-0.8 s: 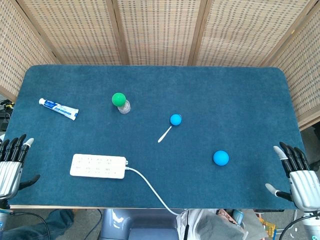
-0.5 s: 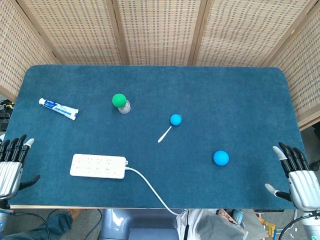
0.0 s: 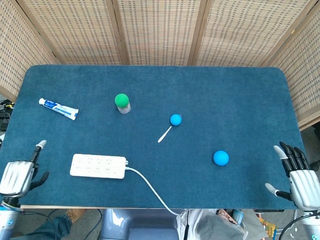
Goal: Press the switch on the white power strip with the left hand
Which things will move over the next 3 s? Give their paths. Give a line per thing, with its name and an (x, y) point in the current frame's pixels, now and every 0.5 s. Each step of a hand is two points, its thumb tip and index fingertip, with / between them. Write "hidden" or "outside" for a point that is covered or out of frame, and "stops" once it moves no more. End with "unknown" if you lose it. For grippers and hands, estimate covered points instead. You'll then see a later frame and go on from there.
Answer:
left robot hand: (48, 173)/(45, 141) (82, 177)/(91, 162) (102, 178)/(110, 165) (106, 179)/(114, 167) (103, 176)/(111, 164) (53, 164)/(60, 141) (43, 178)/(38, 141)

